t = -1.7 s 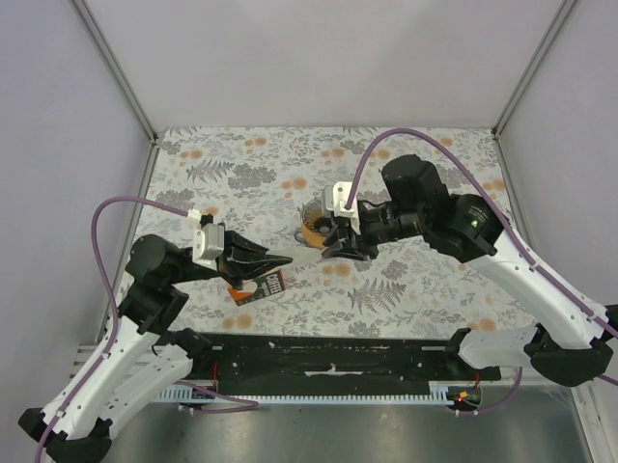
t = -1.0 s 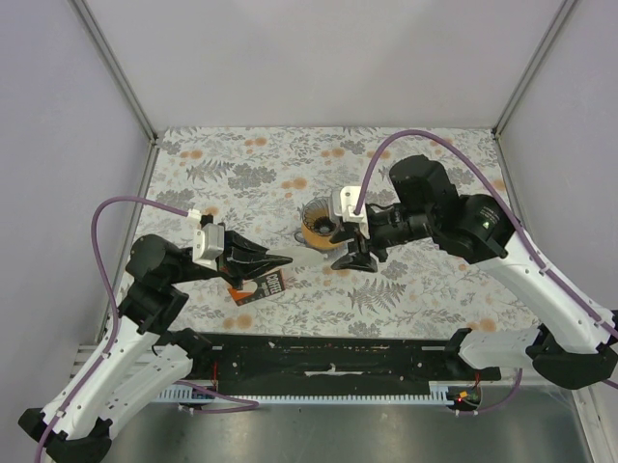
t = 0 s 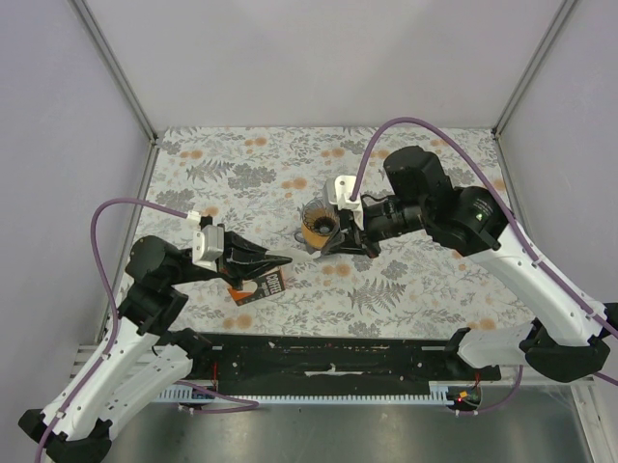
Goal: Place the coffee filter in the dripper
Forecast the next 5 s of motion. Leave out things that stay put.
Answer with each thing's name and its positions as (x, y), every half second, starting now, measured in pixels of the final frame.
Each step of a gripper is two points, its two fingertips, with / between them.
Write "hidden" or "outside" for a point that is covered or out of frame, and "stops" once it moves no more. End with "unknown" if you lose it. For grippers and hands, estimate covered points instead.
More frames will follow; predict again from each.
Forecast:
white paper coffee filter: (295, 256) (293, 249) (291, 242) (291, 245) (291, 248) stops
robot's left gripper: (292, 257)/(292, 257) (289, 243)/(289, 243) (287, 240)/(287, 240) (285, 237)/(285, 237) (284, 247)/(284, 247) stops
robot's right gripper: (321, 251)/(321, 251) (320, 257)/(320, 257) (317, 256)/(317, 256) (318, 260)/(317, 254) (328, 264)/(327, 243) (322, 259)/(321, 240) (319, 261)/(318, 252) (315, 262)/(314, 259) (316, 263)/(316, 263) (317, 262)/(316, 259) (322, 262)/(321, 258)

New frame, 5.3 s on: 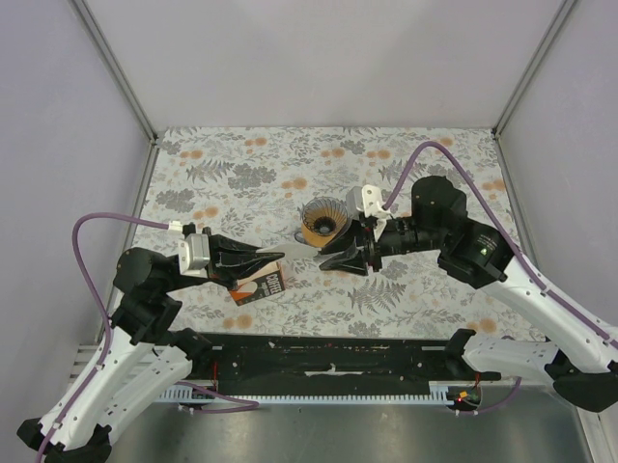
robot's right gripper: (320, 265)/(319, 252) (320, 258)/(320, 251) (315, 255)/(315, 255) (310, 256)/(310, 256) (308, 256)/(308, 253) (302, 252)/(302, 251) (304, 252)/(304, 252) (321, 260)/(322, 240) (317, 257)/(319, 241) (316, 254)/(317, 244) (318, 250)/(318, 247)

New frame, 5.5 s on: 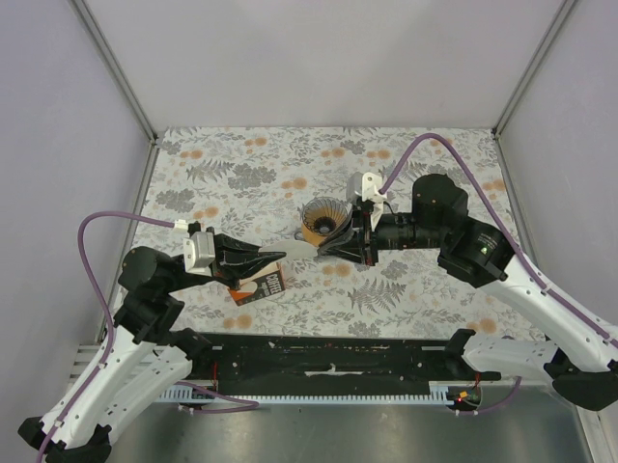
robot's right gripper: (318, 249)/(318, 247) (317, 248)/(317, 248) (311, 258)/(311, 258) (305, 231)/(305, 231) (302, 257)/(302, 257) (301, 258)/(301, 255) (308, 240)/(308, 240) (309, 239)/(309, 239) (314, 252)/(320, 232) (322, 237)/(325, 226) (320, 252)/(320, 242)

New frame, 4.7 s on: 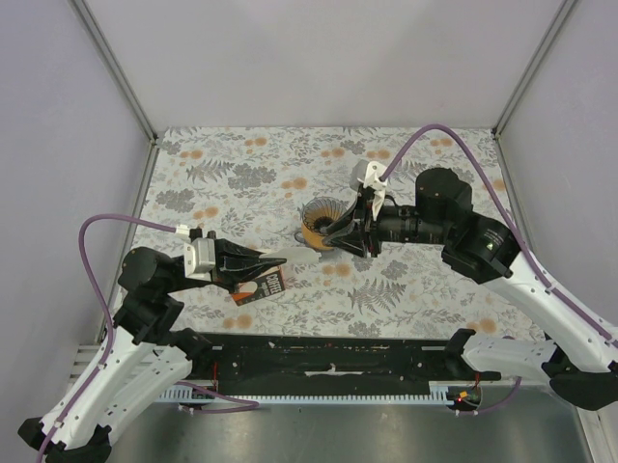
white paper coffee filter: (294, 256) (293, 257) (293, 259) (293, 260) (293, 261) (291, 261) (288, 262) (288, 263) (286, 263) (281, 264) (278, 265)
robot's left gripper: (286, 257)/(286, 257) (286, 257)/(286, 257) (286, 257)/(286, 257) (286, 257)/(286, 257) (286, 258)/(286, 258) (286, 259)/(286, 259) (286, 259)/(286, 260) (286, 260)/(286, 260) (277, 256)/(277, 256) (271, 258)/(271, 258) (271, 257)/(271, 257)
robot's right gripper: (323, 240)/(325, 231) (318, 255)/(319, 244) (313, 259)/(313, 247) (304, 261)/(303, 250) (296, 258)/(296, 247) (289, 256)/(289, 256) (300, 247)/(300, 247) (309, 254)/(309, 252) (330, 273)/(331, 255) (317, 271)/(318, 257) (316, 280)/(314, 264)

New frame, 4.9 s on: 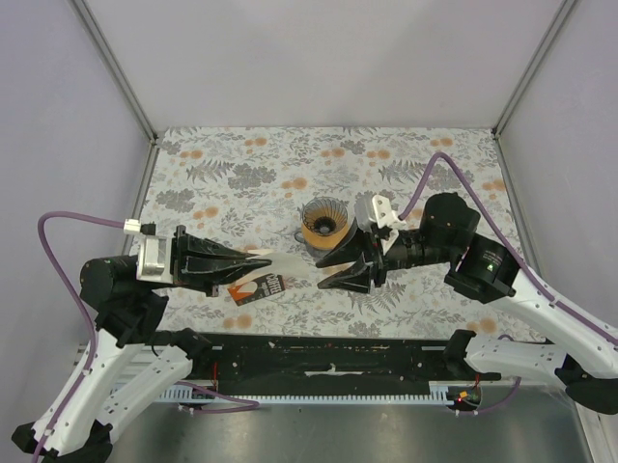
robot's right gripper: (318, 283)/(315, 265) (312, 262)/(311, 256) (311, 257)/(311, 254) (307, 271)/(306, 264) (310, 275)/(309, 268) (309, 275)/(307, 267) (307, 287)/(303, 275) (308, 281)/(306, 274) (305, 267)/(305, 263) stops

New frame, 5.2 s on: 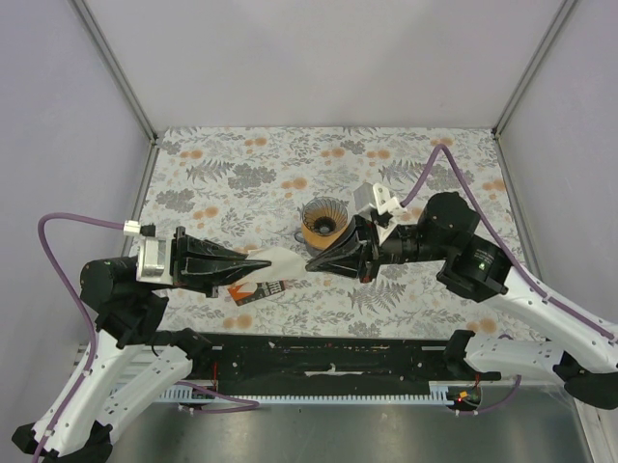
white paper coffee filter: (275, 264) (281, 263) (280, 267) (276, 270) (276, 265) (290, 259) (306, 267) (316, 272) (315, 267) (312, 265) (310, 265)
robot's left gripper: (271, 259)/(271, 259) (273, 258)/(273, 258) (273, 259)/(273, 259) (273, 271)/(273, 271) (271, 265)/(271, 265) (265, 233)/(271, 271) (265, 223)/(274, 256) (296, 225)/(300, 253) (310, 248)/(309, 265) (309, 256)/(309, 256) (301, 257)/(301, 257)
robot's right gripper: (306, 264)/(306, 264) (314, 260)/(314, 260) (315, 265)/(315, 251) (313, 276)/(311, 255) (292, 270)/(292, 270) (321, 223)/(321, 223) (334, 237)/(334, 237) (328, 251)/(328, 251) (317, 249)/(317, 249) (315, 248)/(315, 248) (339, 226)/(353, 186)

